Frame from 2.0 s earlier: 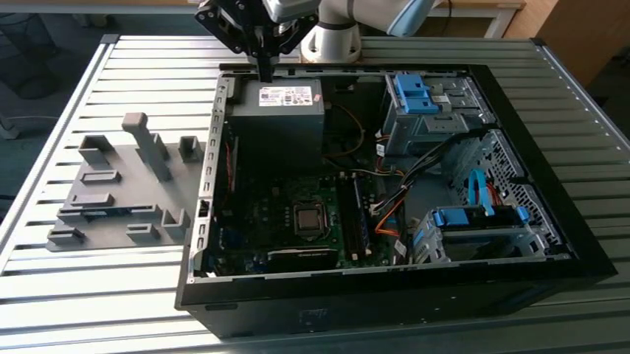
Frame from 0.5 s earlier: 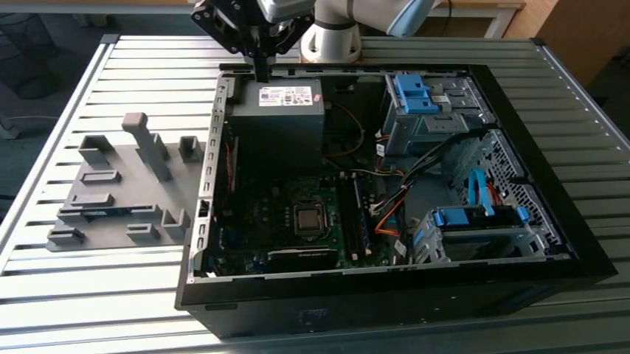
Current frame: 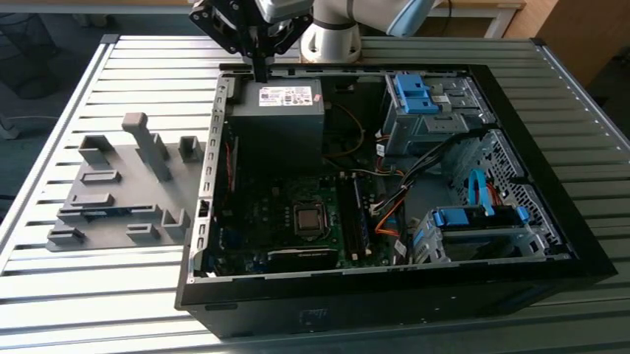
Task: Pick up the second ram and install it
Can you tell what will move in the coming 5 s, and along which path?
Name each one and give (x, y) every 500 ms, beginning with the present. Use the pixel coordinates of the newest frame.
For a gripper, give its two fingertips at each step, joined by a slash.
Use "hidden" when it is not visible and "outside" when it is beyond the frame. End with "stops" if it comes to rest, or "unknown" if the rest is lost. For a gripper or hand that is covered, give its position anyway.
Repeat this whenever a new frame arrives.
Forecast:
gripper: (264, 82)/(263, 82) (263, 82)/(262, 82) (261, 82)/(261, 82) (260, 82)/(259, 82) (259, 82)/(258, 82) (257, 82)/(257, 82) (256, 82)/(256, 82) (255, 82)/(254, 82) stops

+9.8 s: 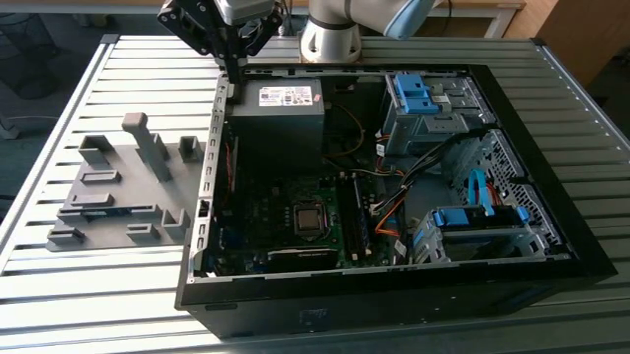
gripper: (239, 83)/(239, 83) (237, 83)/(237, 83) (236, 83)/(235, 83) (234, 84)/(233, 84) (232, 84)/(232, 84) (231, 84)/(230, 84) (229, 84)/(229, 84) (228, 84)/(227, 84) stops

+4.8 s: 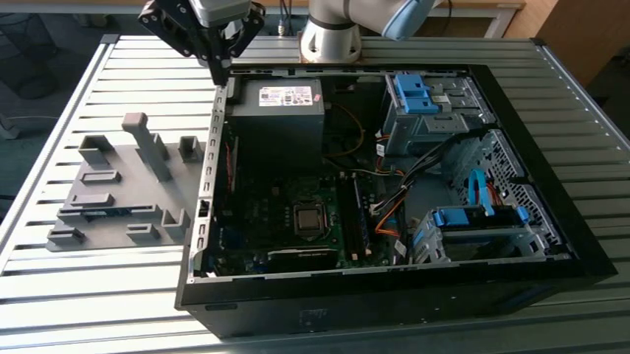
gripper: (224, 84)/(224, 84) (223, 85)/(223, 85) (222, 85)/(221, 85) (221, 85)/(220, 85) (219, 85)/(218, 85) (215, 85)/(215, 85) (212, 85)/(212, 85) (209, 86)/(209, 86) (207, 86)/(206, 86) (204, 86)/(203, 86) (201, 86)/(201, 86)

